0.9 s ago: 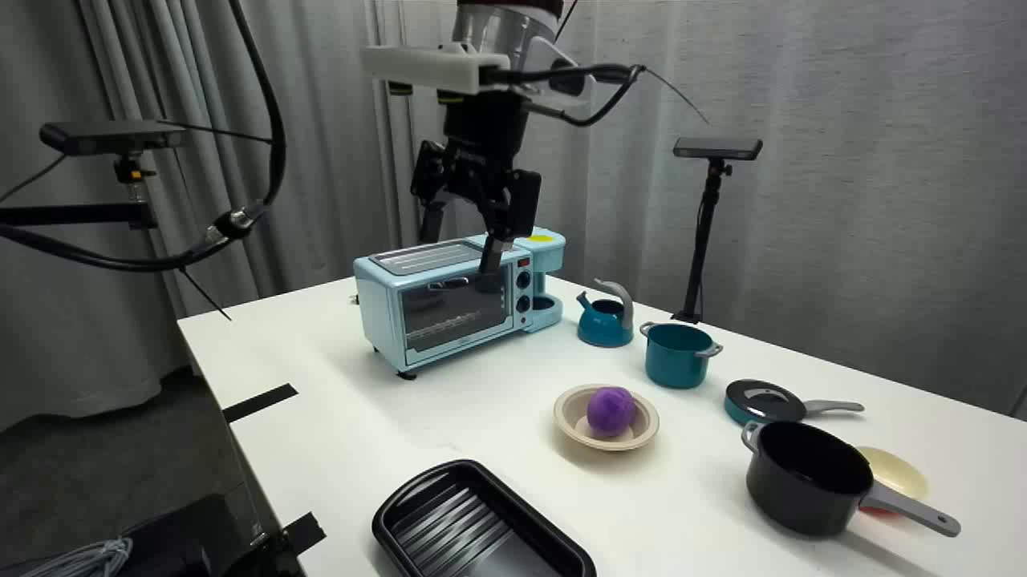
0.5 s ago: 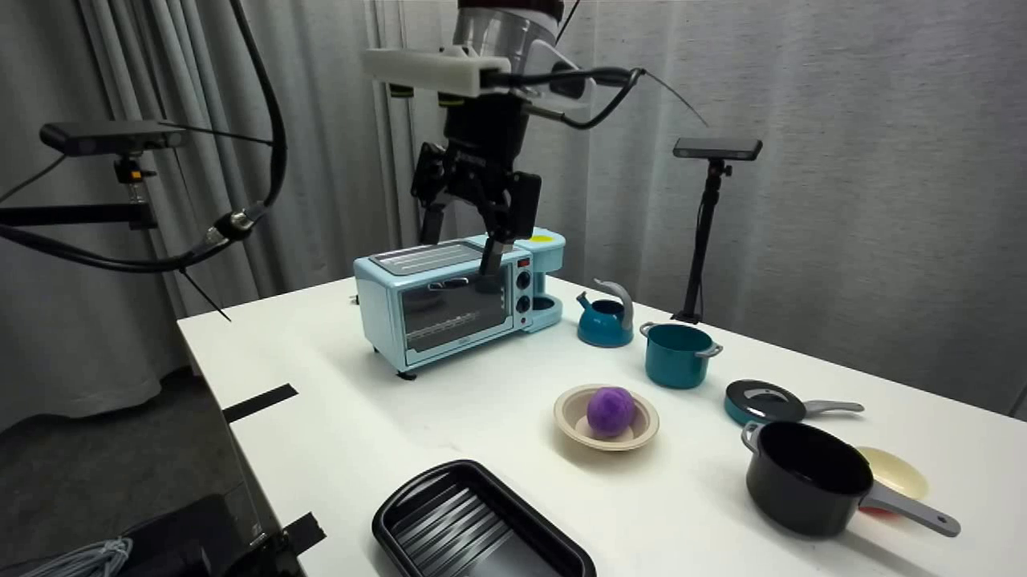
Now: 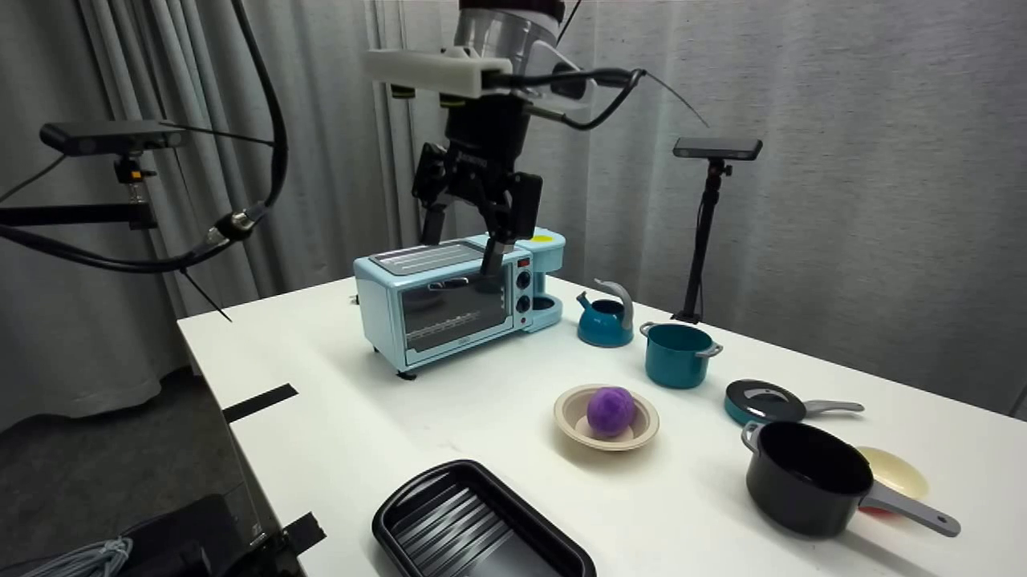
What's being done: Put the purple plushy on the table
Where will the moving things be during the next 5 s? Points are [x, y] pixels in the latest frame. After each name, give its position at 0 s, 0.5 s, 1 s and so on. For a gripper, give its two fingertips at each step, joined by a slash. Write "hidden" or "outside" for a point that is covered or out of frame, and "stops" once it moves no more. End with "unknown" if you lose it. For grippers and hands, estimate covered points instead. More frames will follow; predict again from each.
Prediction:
purple plushy: [610, 412] [610, 412] [610, 412] [610, 412] [614, 413] [626, 385] [627, 354] [657, 399] [687, 470] [693, 506] [694, 507]
black robot gripper: [428, 247]/[488, 276] [487, 254]/[549, 274] [534, 311]/[596, 329] [579, 371]/[640, 387] [597, 406]/[634, 416] [615, 375]/[639, 381] [619, 341]/[640, 346] [648, 382]/[673, 391] [676, 449]/[704, 463] [674, 497]/[712, 516] [668, 463]/[724, 485]

